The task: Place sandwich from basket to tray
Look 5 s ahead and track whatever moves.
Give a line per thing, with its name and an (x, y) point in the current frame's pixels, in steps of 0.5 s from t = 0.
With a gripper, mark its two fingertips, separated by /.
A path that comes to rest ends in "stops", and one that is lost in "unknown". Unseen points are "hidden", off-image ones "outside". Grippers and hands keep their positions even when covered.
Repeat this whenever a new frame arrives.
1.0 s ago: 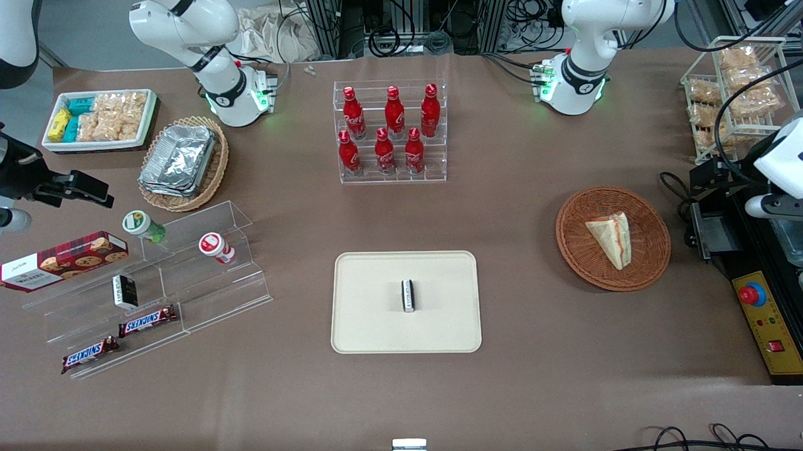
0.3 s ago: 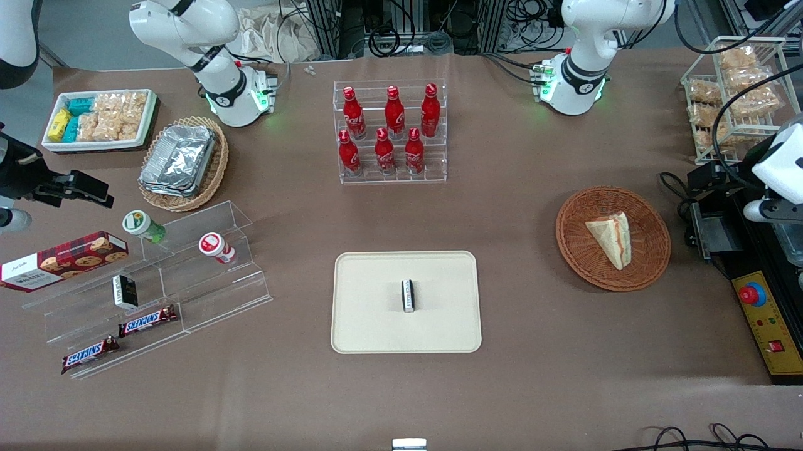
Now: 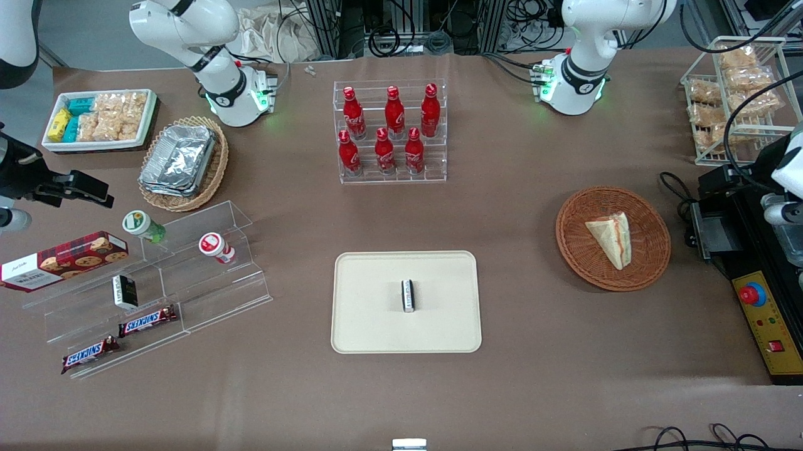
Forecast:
triangular wrapped sandwich: (612, 238) (612, 238) (612, 238) (612, 238) (612, 238) (612, 238) (612, 238) (612, 239) (612, 239) (631, 235) (615, 226)
gripper: (700, 195)/(752, 192) (662, 220)/(704, 205) (619, 237)/(648, 214) (615, 233)/(641, 210) (607, 236)/(629, 214) (605, 238)/(627, 216) (606, 236)/(619, 223) (610, 232)/(614, 227) (610, 233)/(614, 228) (623, 232)/(628, 227) (624, 208)/(632, 204)

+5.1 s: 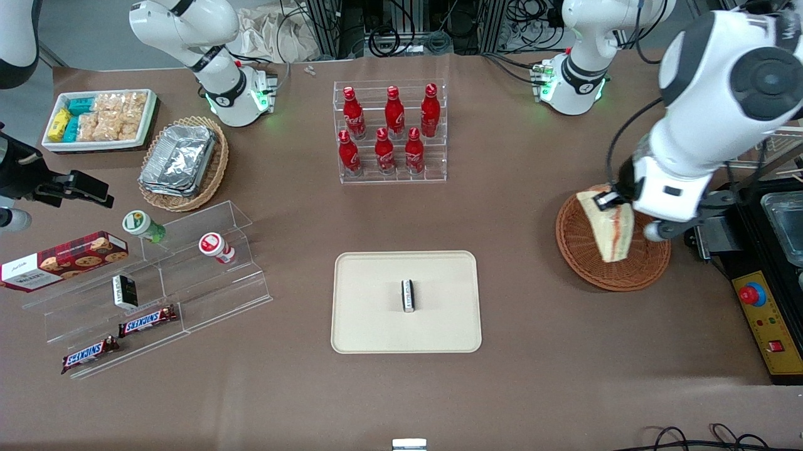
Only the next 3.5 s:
triangular wrapped sandwich: (610, 224) (528, 257) hidden (465, 287) (464, 296) stops
gripper: (607, 209)/(614, 205) (526, 236)/(534, 234) (478, 264)/(485, 263) (464, 274)/(471, 273) (463, 285)/(471, 284) (453, 287)/(482, 281) (469, 296)/(505, 287) (553, 262)/(596, 253)

